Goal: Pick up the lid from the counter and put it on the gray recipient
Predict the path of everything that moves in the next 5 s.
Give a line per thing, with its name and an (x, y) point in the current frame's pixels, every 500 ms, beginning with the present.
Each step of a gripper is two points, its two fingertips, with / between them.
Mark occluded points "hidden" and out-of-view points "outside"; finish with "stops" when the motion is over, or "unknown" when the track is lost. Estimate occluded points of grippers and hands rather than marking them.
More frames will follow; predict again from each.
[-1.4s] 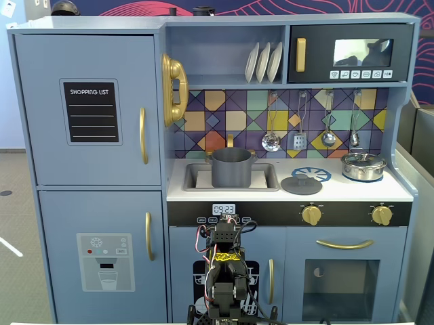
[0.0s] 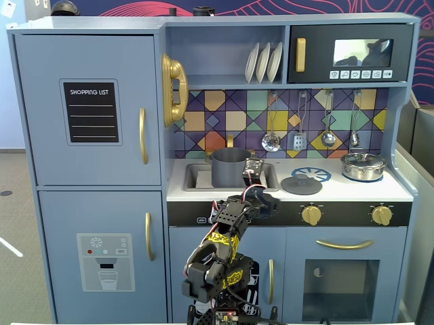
gray pot lid: (301, 185) (301, 185) (301, 185) (302, 185) (305, 185) (304, 181) (284, 157) (245, 146) (234, 150) (232, 152) (231, 152)
black robot gripper: (267, 202)/(272, 202) (277, 193)/(288, 191) (287, 185)/(301, 183) (293, 182)/(306, 180) (298, 181)/(308, 180) (300, 175)/(307, 175) (281, 153)/(287, 153) (242, 141)/(249, 141) (231, 144)/(237, 144) (228, 146)/(235, 146) (227, 146)/(234, 146)

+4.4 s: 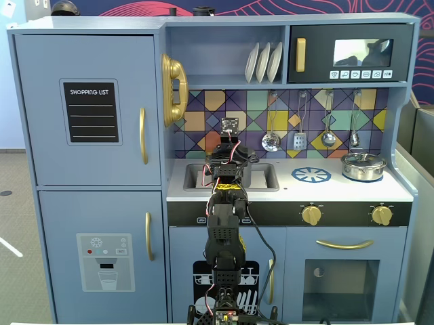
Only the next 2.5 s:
black robot gripper: (229, 146)/(235, 146) (227, 146)/(234, 146) (226, 147)/(237, 146) (227, 145)/(240, 145) (222, 155)/(234, 155) (230, 205)/(236, 205)

